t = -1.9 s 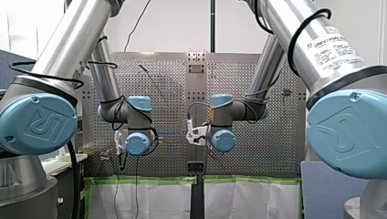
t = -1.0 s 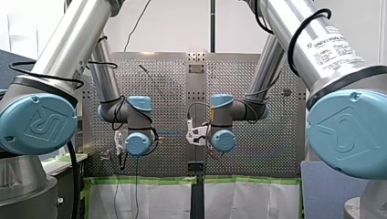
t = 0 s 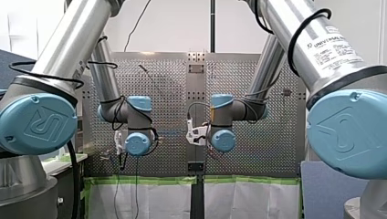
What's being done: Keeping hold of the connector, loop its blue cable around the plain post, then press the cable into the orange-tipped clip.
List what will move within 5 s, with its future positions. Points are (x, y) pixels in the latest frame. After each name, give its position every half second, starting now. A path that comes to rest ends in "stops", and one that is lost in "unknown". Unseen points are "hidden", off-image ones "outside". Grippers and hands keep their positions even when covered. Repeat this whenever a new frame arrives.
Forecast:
blue cable with connector: (139, 154) (139, 154) (139, 154) (139, 154) (139, 154) (138, 154) (134, 155) (130, 155) (130, 148) (129, 142) (128, 135)
robot's left gripper: (152, 134) (152, 134) (152, 134) (152, 134) (152, 134) (152, 133) (151, 134) (144, 131) (145, 124) (142, 112) (138, 91)
robot's right gripper: (208, 129) (208, 129) (208, 129) (208, 129) (207, 129) (208, 129) (207, 130) (201, 145) (199, 143) (197, 121) (202, 90)

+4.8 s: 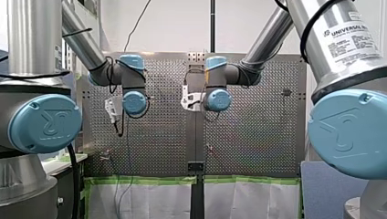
blue cable with connector: (128, 138) (126, 130) (124, 121) (120, 114) (116, 111) (115, 112) (115, 115) (117, 119) (124, 123) (129, 126) (133, 129)
robot's left gripper: (140, 99) (138, 83) (133, 69) (128, 56) (128, 52) (128, 48) (125, 49) (129, 67) (130, 75) (131, 79) (137, 89)
robot's right gripper: (200, 103) (208, 77) (205, 64) (197, 60) (196, 54) (193, 62) (193, 68) (192, 76) (191, 81) (191, 99) (189, 110)

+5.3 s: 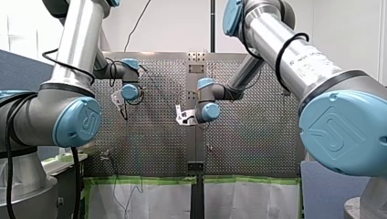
blue cable with connector: (135, 131) (139, 132) (144, 133) (148, 133) (151, 131) (153, 127) (153, 123) (154, 120) (155, 118) stops
robot's right gripper: (188, 120) (187, 140) (193, 161) (205, 185) (217, 211) (217, 199) (221, 180) (227, 165) (231, 156) (232, 161) (237, 160)

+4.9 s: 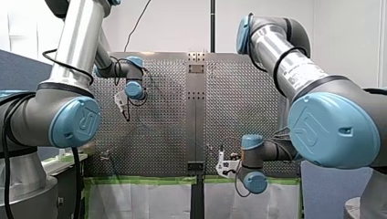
blue cable with connector: (156, 117) (158, 119) (157, 120) (156, 121) (154, 121) (153, 122) stops
robot's left gripper: (141, 95) (143, 96) (142, 96) (139, 98) (129, 104) (128, 98) (123, 97) (126, 97) (126, 91) (133, 84) (130, 69)
robot's right gripper: (235, 160) (241, 158) (232, 160) (229, 160) (228, 160) (227, 161) stops

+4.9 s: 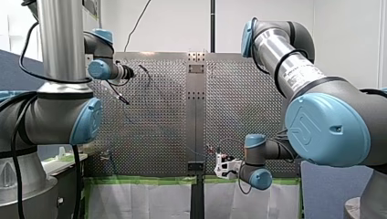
robot's left gripper: (130, 74) (129, 47) (132, 39) (142, 37) (142, 42) (133, 52) (130, 56) (130, 57) (137, 57) (150, 68) (162, 75)

